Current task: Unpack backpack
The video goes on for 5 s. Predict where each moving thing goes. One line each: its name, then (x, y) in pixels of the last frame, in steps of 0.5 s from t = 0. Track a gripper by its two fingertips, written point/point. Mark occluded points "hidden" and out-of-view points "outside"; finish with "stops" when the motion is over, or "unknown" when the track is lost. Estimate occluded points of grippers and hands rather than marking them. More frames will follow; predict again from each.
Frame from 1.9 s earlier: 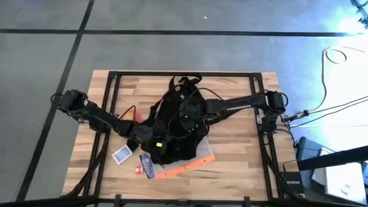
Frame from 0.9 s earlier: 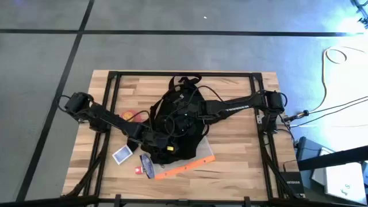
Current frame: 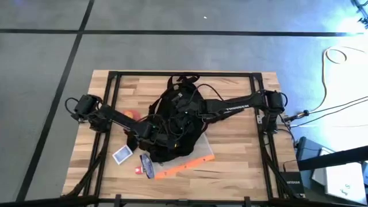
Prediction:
black backpack: (175, 122) (175, 121) (175, 120) (175, 120) (176, 118) (177, 116) stops
left gripper: (179, 144)/(177, 148) (178, 144)/(176, 148) (177, 143)/(174, 147) (173, 141)/(171, 145) (169, 137)/(166, 141) (166, 133)/(164, 137) (166, 125)/(165, 129) (171, 115)/(170, 119) (174, 112)/(173, 116) stops
right gripper: (170, 128)/(173, 131) (175, 122)/(177, 128) (176, 118)/(179, 126) (168, 119)/(172, 126) (170, 117)/(172, 122) (171, 115)/(173, 119) stops

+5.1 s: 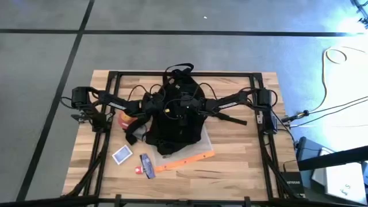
right gripper: (171, 114)/(173, 118) (171, 115)/(173, 118) (174, 113)/(176, 117) (176, 110)/(177, 115) (175, 111)/(176, 116) (175, 110)/(176, 115) (175, 110)/(176, 115) (174, 110)/(176, 115) (175, 110)/(177, 115) (177, 109)/(179, 114) (179, 106)/(181, 112)

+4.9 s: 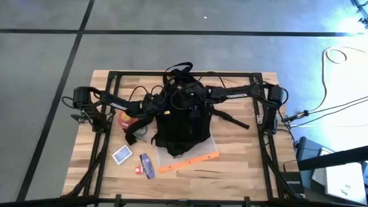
coiled white cable: hidden hidden hidden hidden hidden hidden (191, 107) (192, 105) (179, 110) (166, 113) (159, 108)
left gripper: (174, 113)/(173, 117) (174, 113)/(173, 117) (174, 113)/(173, 117) (174, 113)/(173, 117) (174, 113)/(173, 117) (174, 113)/(173, 117) (174, 113)/(173, 117) (174, 113)/(173, 117) (160, 102)/(159, 106) (145, 93)/(145, 96) (141, 97)/(141, 100)
right gripper: (178, 107)/(180, 113) (183, 103)/(184, 111) (184, 103)/(186, 112) (184, 104)/(186, 112) (184, 105)/(187, 113) (186, 105)/(188, 110) (189, 104)/(190, 107) (194, 99)/(195, 102) (185, 101)/(186, 104) (173, 104)/(174, 107) (162, 102)/(164, 106)

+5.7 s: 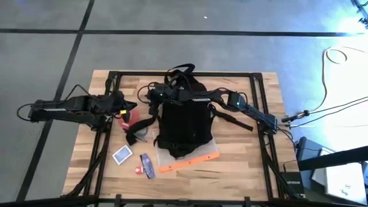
left gripper: (137, 103)/(137, 106) (149, 111)/(148, 116) (158, 116)/(156, 123) (163, 116)/(162, 125) (168, 116)/(167, 125) (170, 117)/(169, 123) (170, 117)/(169, 122) (170, 118)/(169, 121) (170, 116)/(170, 119) (172, 112)/(172, 115) (173, 108)/(173, 111)
right gripper: (148, 100)/(149, 105) (163, 100)/(165, 107) (176, 102)/(177, 110) (185, 110)/(187, 117) (185, 113)/(188, 121) (184, 114)/(186, 121) (184, 115)/(186, 120) (184, 116)/(186, 120) (184, 112)/(186, 116) (183, 113)/(185, 117) (182, 114)/(184, 118)

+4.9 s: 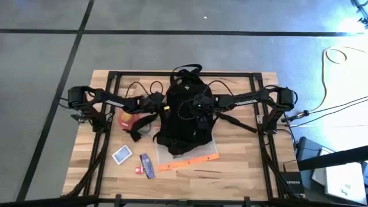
small gray item: (144, 128) (144, 128) (144, 128) (147, 128) (150, 128) (152, 128) (151, 126) (150, 123) stops
slim dark pen: (137, 134) (137, 134) (137, 135) (137, 138) (137, 143) stops
left gripper: (173, 108)/(173, 112) (174, 106)/(174, 110) (172, 104)/(172, 107) (173, 102)/(173, 106) (175, 103)/(175, 106) (175, 101)/(175, 104) (172, 96)/(172, 99) (167, 89)/(167, 93) (166, 87)/(166, 90) stops
right gripper: (182, 114)/(184, 118) (182, 114)/(184, 118) (182, 114)/(184, 118) (183, 114)/(184, 118) (183, 114)/(185, 118) (183, 115)/(185, 118) (185, 112)/(187, 115) (189, 106)/(190, 110) stops

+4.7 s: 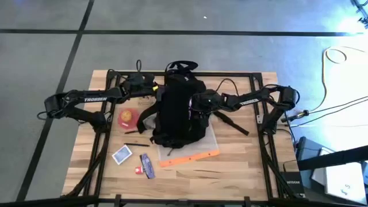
black backpack: (181, 111) (181, 111) (177, 111) (175, 111) stops
black pen: (136, 132) (136, 132) (136, 132) (136, 133) (135, 134) (134, 137) (133, 139) stops
left gripper: (166, 87)/(166, 90) (166, 87)/(166, 90) (166, 87)/(166, 90) (166, 87)/(166, 90) (166, 89)/(166, 93) (169, 102)/(167, 108) (172, 115)/(168, 122) (174, 126)/(169, 133) stops
right gripper: (189, 108)/(190, 112) (190, 104)/(191, 108) (183, 101)/(184, 105) (174, 100)/(175, 104) (171, 98)/(172, 102) (174, 97)/(175, 101) (176, 97)/(177, 101) (178, 96)/(180, 100) stops

